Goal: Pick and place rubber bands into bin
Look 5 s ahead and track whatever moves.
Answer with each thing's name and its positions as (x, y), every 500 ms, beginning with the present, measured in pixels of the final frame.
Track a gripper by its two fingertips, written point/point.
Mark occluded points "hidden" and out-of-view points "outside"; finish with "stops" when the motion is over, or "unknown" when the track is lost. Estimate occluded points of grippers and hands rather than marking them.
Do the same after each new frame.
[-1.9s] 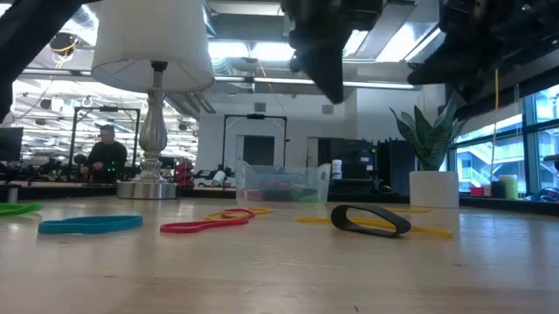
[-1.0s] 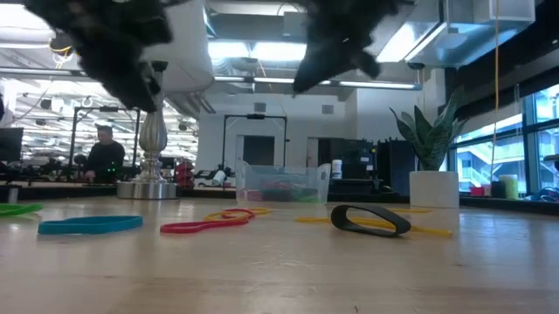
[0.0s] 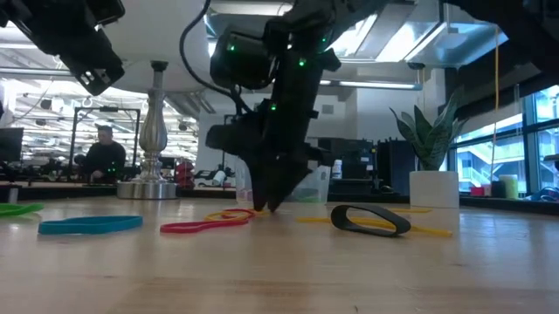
thin yellow rubber band: (238, 214) (244, 192) (259, 159) (272, 128) (285, 98) (283, 120) (296, 165) (295, 186) stops
red rubber band: (210, 222) (214, 217) (240, 215) (267, 215) (293, 215) stops
robot's left gripper: (118, 66)/(118, 66) (123, 68)/(123, 68) (130, 63)/(130, 63) (132, 59)/(132, 59) (139, 63)/(138, 62) (157, 81)/(157, 81) (168, 101)/(168, 101) (170, 111)/(170, 110) (169, 111)/(169, 111) (166, 108)/(166, 107) (184, 80)/(184, 80)
robot's right gripper: (259, 217)/(272, 216) (267, 160)/(267, 160) (288, 48)/(288, 49) (284, 29)/(284, 29) (292, 41)/(292, 41) (282, 77)/(282, 77) (294, 145)/(294, 145) (295, 171)/(297, 171) (292, 153)/(298, 156) (307, 103)/(311, 108) (374, 99)/(376, 105)

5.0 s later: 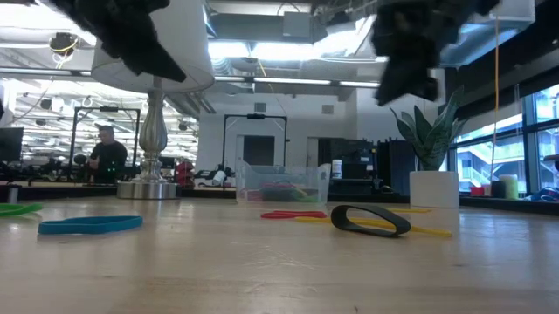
wide blue rubber band: (91, 224) (91, 224) (91, 224) (91, 224) (114, 217) (234, 149) (309, 116) (286, 177) (282, 183) stops
robot's left gripper: (184, 80)/(184, 80) (225, 84)/(225, 84) (211, 121)/(211, 120) (108, 192)/(115, 196) (89, 228)/(91, 229) (254, 131)/(254, 131) (306, 110)/(306, 110) (286, 169)/(286, 169) (284, 186)/(285, 186) (278, 173)/(285, 173) (290, 133)/(298, 131)
robot's right gripper: (374, 99)/(376, 105) (449, 112)/(449, 117) (469, 124)/(468, 128) (470, 124)/(468, 128) (469, 124)/(468, 128) (456, 111)/(454, 116) (440, 102)/(440, 107) (426, 103)/(427, 108) stops

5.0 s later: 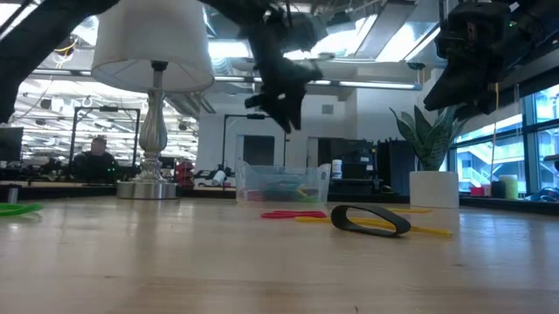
wide black rubber band: (370, 221) (370, 221) (370, 221) (370, 221) (370, 221) (376, 219) (312, 134) (279, 103) (285, 145) (278, 175) (279, 185)
robot's left gripper: (290, 133)/(298, 131) (324, 118)/(324, 118) (289, 168)/(289, 168) (197, 119)/(197, 119) (139, 115)/(139, 115) (108, 127)/(108, 127) (93, 124)/(93, 124) (111, 127)/(110, 127) (152, 119)/(152, 119) (159, 120)/(159, 120) (154, 119)/(154, 119)
robot's right gripper: (425, 105)/(426, 109) (427, 108)/(428, 112) (408, 90)/(408, 92) (370, 110)/(371, 111) (353, 149)/(359, 155) (371, 230)/(389, 231) (307, 138)/(307, 138) (276, 110)/(276, 110) (281, 139)/(281, 139) (273, 175)/(275, 175) (269, 150)/(277, 153)

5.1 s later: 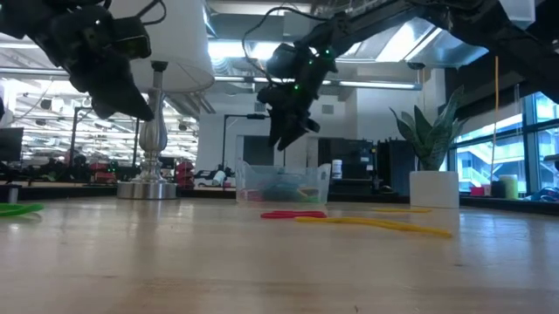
green rubber band: (16, 209) (16, 209) (16, 209) (16, 209) (16, 209) (30, 203) (175, 101) (272, 125) (286, 161) (282, 183) (284, 186)
robot's left gripper: (151, 119)/(151, 119) (140, 120)/(140, 120) (121, 120)/(121, 120) (40, 154)/(40, 154) outside (5, 202)/(5, 202) (176, 105)/(176, 105) (286, 109)/(286, 109) (278, 162)/(278, 162) (272, 176)/(276, 177) (272, 139)/(277, 138)
robot's right gripper: (269, 145)/(278, 150) (288, 97)/(289, 98) (322, 101)/(323, 101) (436, 133)/(436, 134) (488, 130)/(488, 131) (490, 102)/(489, 104) (490, 103)/(489, 104) (491, 114)/(490, 115) (469, 115)/(469, 116) (460, 116)/(460, 116) (451, 114)/(451, 114)

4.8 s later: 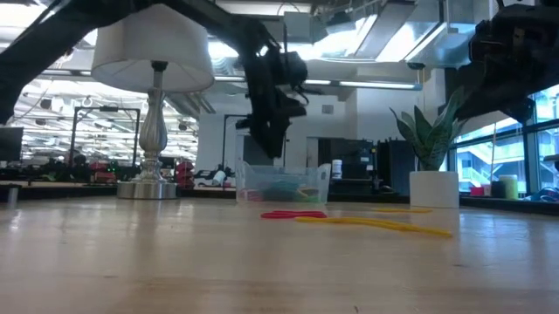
thin yellow rubber band: (402, 210) (402, 210) (402, 210) (393, 205) (369, 180) (300, 105) (261, 148) (263, 168) (265, 188) stops
robot's left gripper: (273, 159)/(278, 159) (279, 125)/(281, 125) (280, 148)/(280, 148) (225, 148)/(225, 148) (157, 133)/(157, 133) (124, 148)/(124, 148) (131, 139)/(131, 139) (123, 140)/(123, 140) (127, 139)/(127, 139) (159, 120)/(159, 120) (207, 107)/(207, 107)
robot's right gripper: (460, 116)/(460, 116) (436, 137)/(436, 139) (405, 189)/(411, 190) (387, 222)/(393, 222) (363, 179)/(364, 179) (291, 70)/(291, 70) (276, 139)/(276, 139) (277, 165)/(283, 166) (280, 161)/(294, 166) (310, 107)/(317, 111) (397, 83)/(400, 90)

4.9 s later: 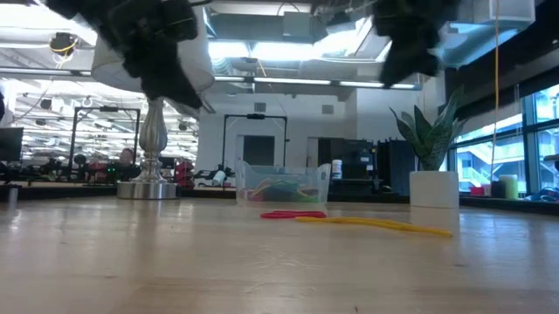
red rubber band: (293, 215) (293, 215) (293, 215) (293, 215) (293, 214) (292, 214) (292, 214) (292, 214) (303, 189) (314, 165) (325, 140)
robot's left gripper: (198, 108)/(198, 108) (249, 107)/(249, 107) (286, 148)/(289, 147) (276, 214)/(281, 218) (283, 212)/(283, 212) (295, 114)/(295, 114) (273, 158)/(271, 158) (299, 186)/(294, 189) (289, 228)/(287, 233) (315, 181)/(315, 181) (322, 110)/(322, 110)
robot's right gripper: (377, 83)/(381, 89) (465, 114)/(465, 115) (488, 135)/(488, 135) (487, 134)/(487, 134) (467, 126)/(467, 127) (442, 123)/(442, 124) (437, 128)/(437, 129) (439, 134)/(439, 134) (453, 132)/(453, 132) (454, 119)/(454, 120) (438, 112)/(438, 113)

